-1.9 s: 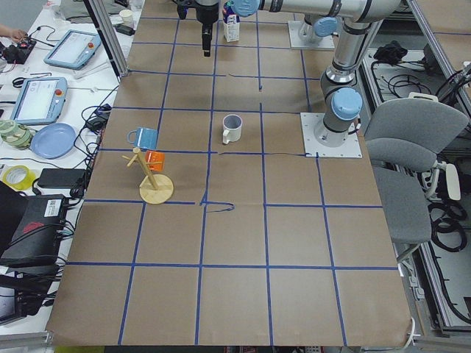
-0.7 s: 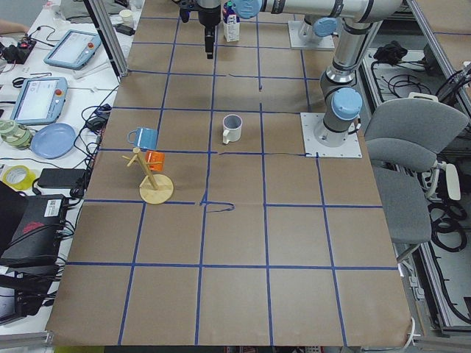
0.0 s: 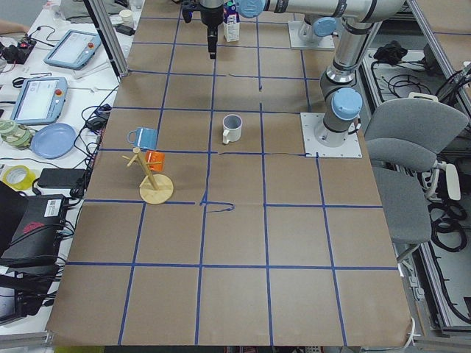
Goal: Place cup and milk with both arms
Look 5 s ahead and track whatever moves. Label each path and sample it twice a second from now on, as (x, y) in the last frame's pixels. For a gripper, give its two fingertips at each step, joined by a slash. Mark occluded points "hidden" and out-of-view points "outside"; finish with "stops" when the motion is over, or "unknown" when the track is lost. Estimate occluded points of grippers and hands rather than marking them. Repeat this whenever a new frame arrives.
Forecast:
white mug: (232, 129) (232, 129) (232, 129) (232, 129) (232, 129) (232, 129) (232, 129) (232, 129) (226, 125) (215, 113) (205, 94)
robot's left gripper: (214, 59)/(214, 44) (215, 60)/(216, 45) (215, 64)/(216, 49) (218, 93)/(214, 77) (226, 118)/(221, 103) (237, 131)/(231, 116) (242, 137)/(235, 123) (239, 140)/(233, 126) (233, 132)/(232, 131) (214, 114)/(214, 113) (199, 86)/(199, 86)

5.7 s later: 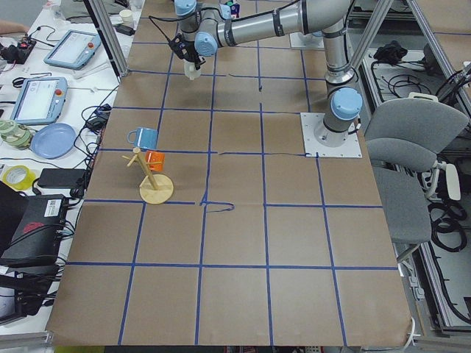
blue and white milk carton: (231, 22) (231, 22) (231, 22) (231, 22) (231, 22) (231, 22) (231, 22) (229, 20) (208, 19) (202, 28) (200, 38)
robot's left gripper: (198, 69)/(198, 69) (205, 67)/(205, 67) (206, 69)/(205, 68) (207, 70)/(200, 62) (199, 62)/(194, 48) (195, 60)/(192, 44) (200, 63)/(195, 47) (207, 65)/(202, 48) (213, 67)/(210, 52) (215, 68)/(213, 52) (216, 68)/(214, 52)
robot's right gripper: outside outside outside outside outside (229, 2)/outside (235, 13)/(232, 5) (233, 11)/(232, 8) (216, 6)/(215, 3) (202, 23)/(203, 20) (203, 35)/(204, 32)

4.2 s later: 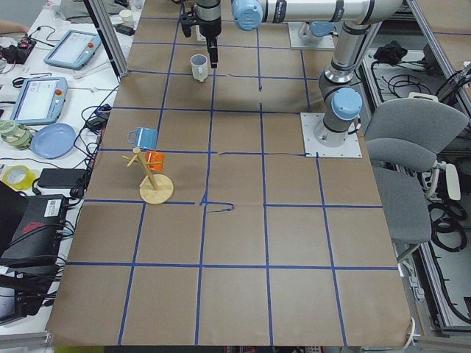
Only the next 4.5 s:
blue and white milk carton: (204, 21) (202, 31) (200, 40) stops
robot's right gripper: (208, 10)/(208, 7) (202, 29)/(203, 26) (204, 37)/(205, 34) (203, 34)/(204, 27) (209, 8)/outside outside stops

